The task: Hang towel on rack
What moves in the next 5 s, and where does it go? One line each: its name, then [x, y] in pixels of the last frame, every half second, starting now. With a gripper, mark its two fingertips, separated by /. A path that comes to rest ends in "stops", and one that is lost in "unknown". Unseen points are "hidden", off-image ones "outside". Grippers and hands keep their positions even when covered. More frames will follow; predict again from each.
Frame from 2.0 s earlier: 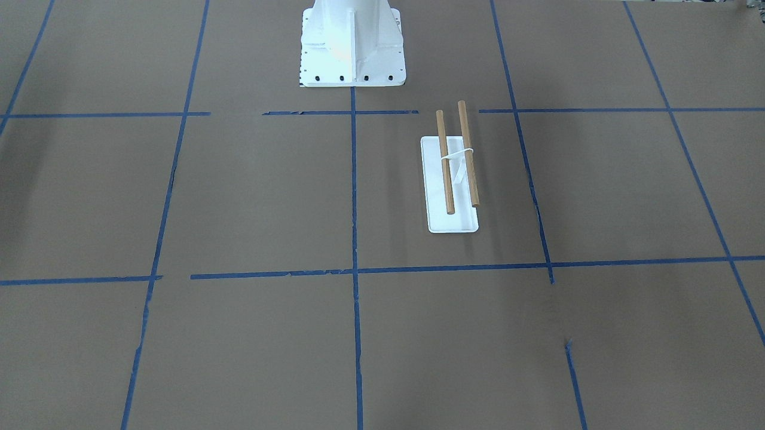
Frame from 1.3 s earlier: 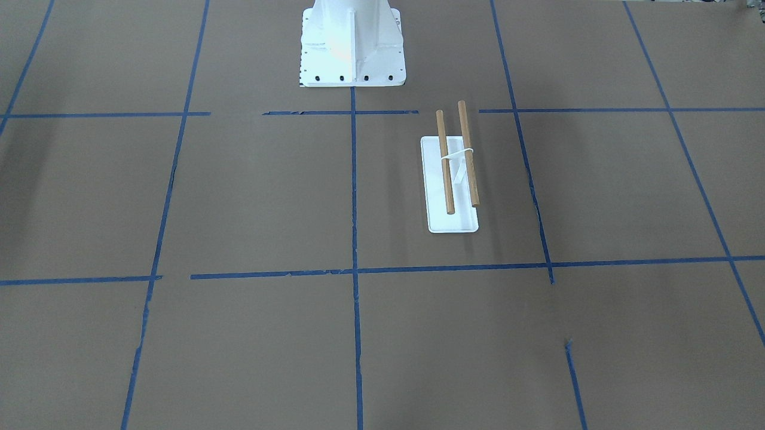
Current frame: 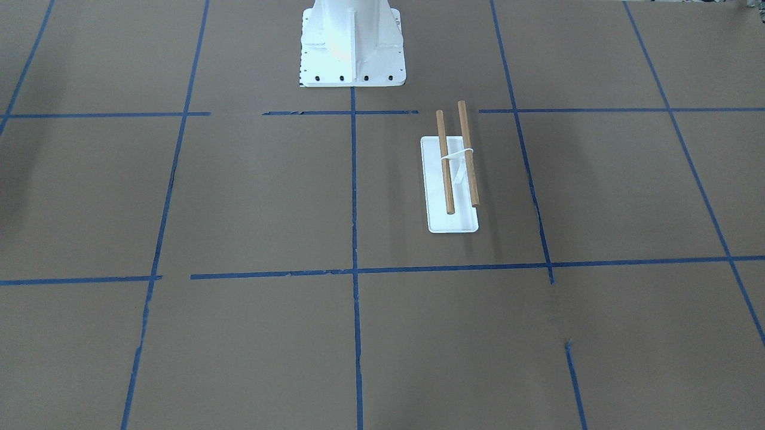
purple towel: hidden hidden hidden hidden hidden hidden [204, 245] [271, 212] [337, 180] [353, 172] [353, 170]
robot's left gripper: outside outside outside outside outside/[760, 178] [684, 209]/[637, 192] [552, 189]/[513, 189] [452, 176]/[416, 189] [413, 168]/[378, 183] [396, 156]/[363, 170] [382, 162]/[370, 167]
robot's right gripper: outside outside outside outside [2, 246]/outside [147, 233]/[145, 235] [245, 196]/[244, 197] [322, 152]/[321, 154] [343, 137]/[342, 138] stops

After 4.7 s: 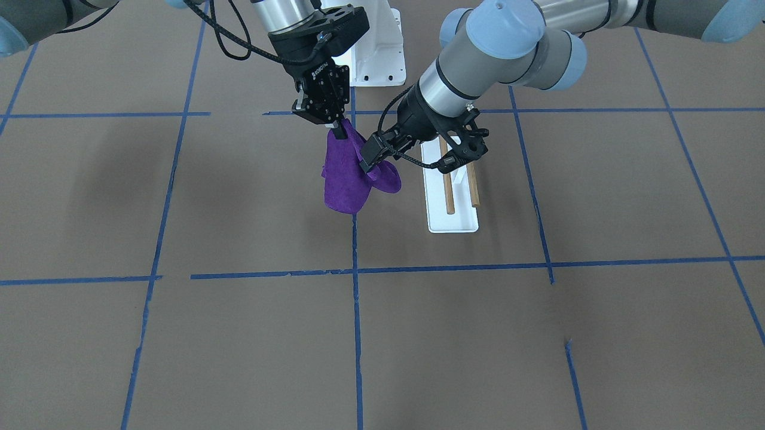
purple towel: [354, 171] [353, 170] [353, 169] [355, 169] [368, 175] [381, 180] [411, 176] [440, 172] [457, 175] [453, 176] [449, 178]
robot's left gripper: [392, 157]/[363, 168] [382, 163]/[371, 167] [381, 164]/[376, 166] [379, 164]/[378, 164] [382, 161]/[381, 162] [409, 157]/[408, 158] [451, 161]/[450, 161] [507, 168]/[506, 168] [529, 181]/[528, 182] [535, 190]/[534, 190] [550, 192]/[530, 192]
robot's right gripper: [345, 136]/[344, 138] [344, 136]/[344, 137] [344, 136]/[343, 138] [344, 136]/[343, 137] [345, 128]/[325, 148] [293, 155]/[255, 186] [195, 206]/[144, 234] [72, 252]/[13, 284] [13, 259]/outside [2, 260]/outside outside

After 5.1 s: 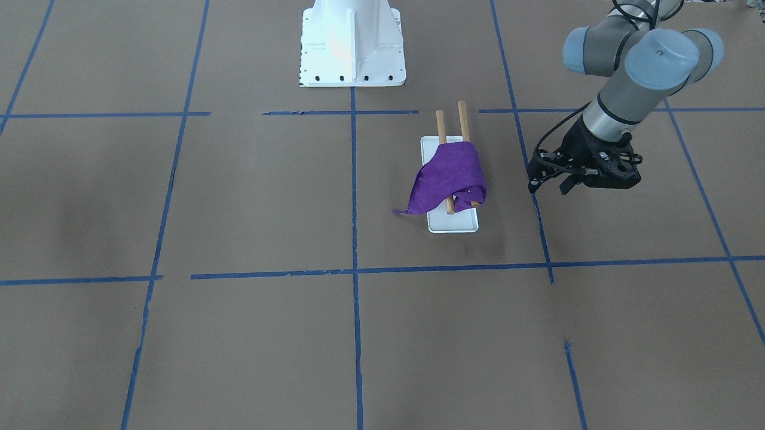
robot's left gripper: [559, 192]/[534, 191] [665, 200]/[617, 190] outside/[749, 173] outside outside outside outside stops

